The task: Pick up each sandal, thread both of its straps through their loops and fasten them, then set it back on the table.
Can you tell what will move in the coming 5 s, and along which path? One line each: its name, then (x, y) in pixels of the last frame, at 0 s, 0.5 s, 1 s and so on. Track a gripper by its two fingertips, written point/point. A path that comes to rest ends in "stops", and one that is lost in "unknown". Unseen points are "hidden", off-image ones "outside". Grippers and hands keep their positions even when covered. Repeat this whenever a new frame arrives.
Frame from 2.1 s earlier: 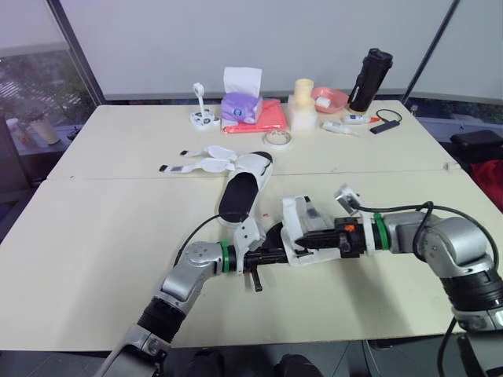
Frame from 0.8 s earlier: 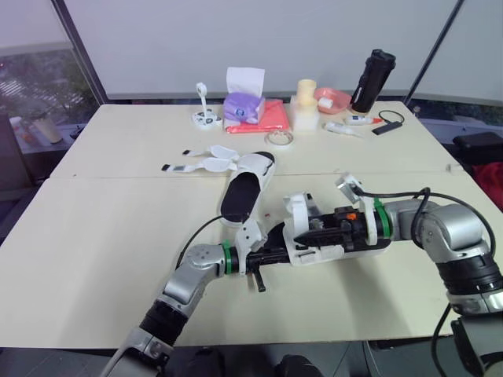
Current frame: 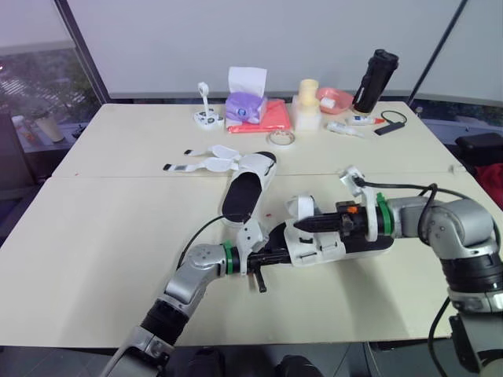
right gripper: (293, 225)/(298, 225) (294, 236)/(297, 236) (293, 240)/(296, 240) (292, 238)/(296, 237) (291, 235)/(294, 234) (292, 240)/(296, 237) (293, 244)/(298, 240) (300, 263)/(306, 253) (307, 282)/(314, 265) (311, 294)/(318, 276) (311, 295)/(316, 285)

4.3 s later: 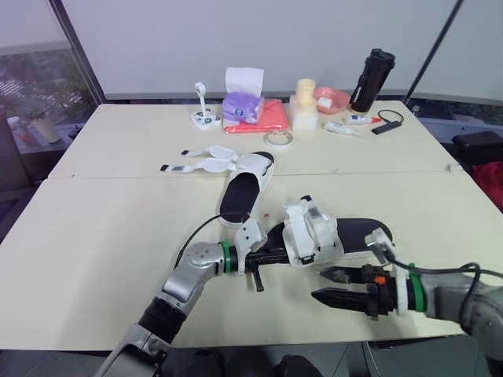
left gripper: (300, 254)/(299, 258) (300, 254)/(299, 258) (300, 254)/(299, 258) (300, 254)/(299, 258) (302, 254)/(301, 257) (302, 253)/(301, 257) (302, 254)/(301, 257) (302, 254)/(301, 257) (300, 253)/(300, 257) (300, 253)/(299, 256) (288, 249)/(287, 252)
right gripper: (311, 294)/(319, 273) (311, 294)/(317, 281) (311, 295)/(314, 290) (314, 293)/(316, 292) (298, 255)/(300, 255) (293, 221)/(296, 221) (289, 217)/(297, 205) (284, 219)/(290, 209) (286, 214)/(289, 212) (290, 208)/(292, 207) (304, 218)/(309, 214)

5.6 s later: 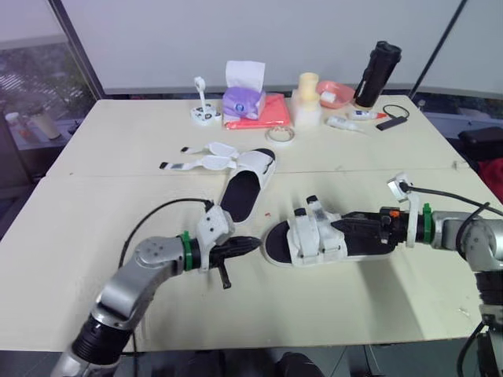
white and black sandal: (328, 239) (328, 239) (333, 210) (374, 198) (391, 194) (393, 196) (395, 196) (400, 197) stops
white and black sandal: (245, 182) (246, 181) (245, 180) (241, 180) (239, 180) (239, 180) (241, 179) (242, 185) (241, 217) (239, 248) (237, 247)
left gripper: (262, 241)/(260, 243) (258, 237)/(257, 240) (263, 231)/(262, 234) (270, 206)/(268, 209) (259, 188)/(254, 188) (240, 174)/(233, 173) (244, 159)/(241, 168) (250, 163)/(248, 169) (251, 195)/(249, 199) (252, 226)/(249, 229) (259, 216)/(248, 236)
right gripper: (330, 224)/(341, 218) (314, 231)/(320, 231) (315, 200)/(320, 202) (368, 172)/(368, 177) (366, 181)/(375, 185) (326, 208)/(349, 207) (288, 211)/(308, 197) (286, 204)/(308, 191) (302, 202)/(323, 190) (317, 200)/(337, 188) (310, 209)/(329, 196)

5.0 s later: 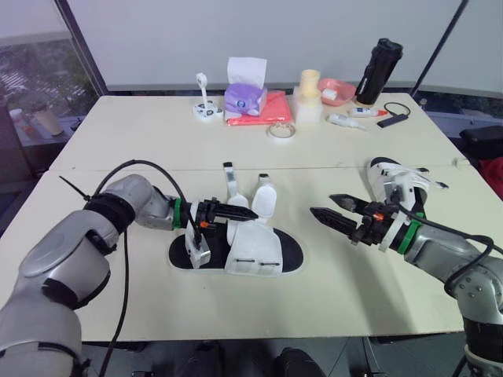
white and black sandal: (401, 199) (398, 199) (395, 199) (391, 199) (384, 197) (385, 197) (386, 198) (387, 199) stops
left gripper: (259, 216)/(248, 236) (215, 205)/(217, 240) (221, 200)/(213, 217) (229, 194)/(213, 197) (237, 185)/(225, 190) (233, 186)/(230, 189) (244, 195)/(243, 198) (245, 194)/(243, 202) (243, 191)/(240, 206) (240, 188)/(236, 210) (216, 164)/(226, 193)
right gripper: (310, 209)/(329, 196) (296, 251)/(302, 235) (282, 253)/(286, 246) (270, 253)/(273, 255) (267, 252)/(268, 255) (266, 251)/(267, 254) (266, 248)/(268, 251) (267, 246)/(268, 249) (267, 244)/(269, 247) stops

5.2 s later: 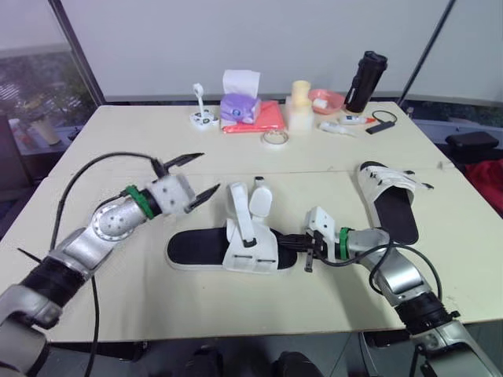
left gripper: (204, 153)/(221, 185) (244, 214)/(227, 209) (257, 208)/(244, 211) (251, 196)/(249, 198) (256, 218)/(254, 220) (256, 227)/(254, 229) (256, 241)/(253, 241) (255, 247)/(252, 247) (255, 251)/(251, 251) (251, 263)/(245, 256) (242, 286)/(232, 263)

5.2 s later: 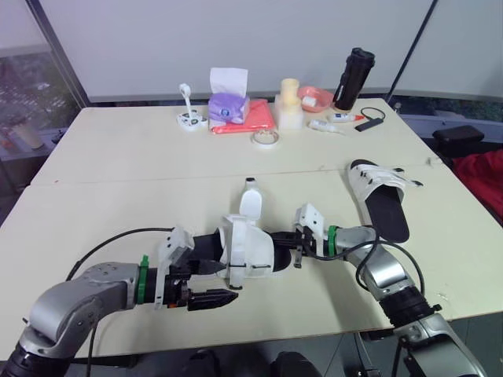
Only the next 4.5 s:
left gripper: (238, 295)/(227, 266) (240, 300)/(231, 270) (243, 289)/(239, 279) (241, 301)/(239, 299) (246, 268)/(244, 268) (246, 220)/(243, 222) (227, 177)/(221, 184) (233, 194)/(222, 194) (242, 189)/(239, 192) (239, 184)/(237, 187)

